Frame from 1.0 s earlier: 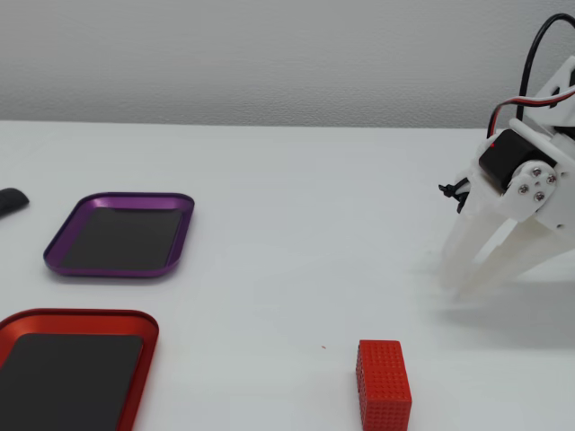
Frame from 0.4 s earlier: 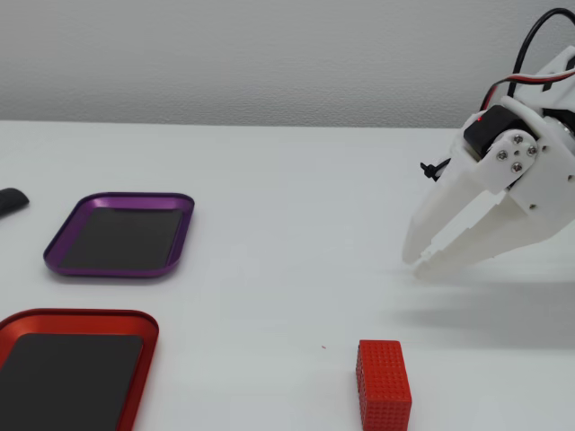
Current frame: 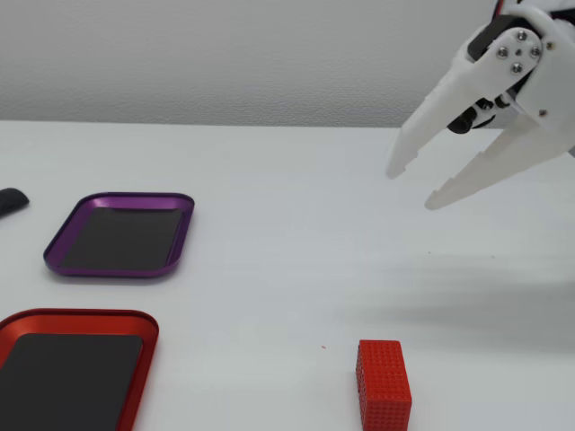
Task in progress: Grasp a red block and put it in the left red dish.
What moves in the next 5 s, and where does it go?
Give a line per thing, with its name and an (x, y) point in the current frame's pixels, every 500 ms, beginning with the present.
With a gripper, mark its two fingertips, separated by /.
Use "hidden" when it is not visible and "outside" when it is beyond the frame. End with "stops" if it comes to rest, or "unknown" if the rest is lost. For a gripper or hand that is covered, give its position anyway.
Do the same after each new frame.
red block: (384, 388) (384, 388) (384, 388) (384, 388) (406, 390) (381, 335) (239, 189) (142, 206) (75, 332) (33, 389) (8, 398)
white robot gripper: (391, 175)/(429, 206) (322, 271)/(463, 295) (293, 339)/(435, 375) (293, 352)/(430, 389) (342, 383)/(445, 403) (346, 346)/(400, 357) (201, 177)/(245, 224) (103, 192)/(144, 245) (34, 329)/(81, 368) (5, 298)/(80, 352) (1, 154)/(121, 244)

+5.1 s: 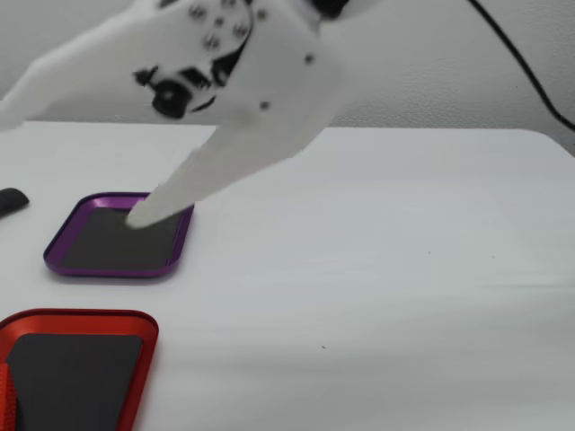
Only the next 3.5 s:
white robot gripper: (0, 126)/(129, 223) (127, 148)/(232, 236) (255, 171)/(335, 250) (362, 201)/(426, 268) (397, 260)/(458, 300) (451, 299)/(459, 303) stops

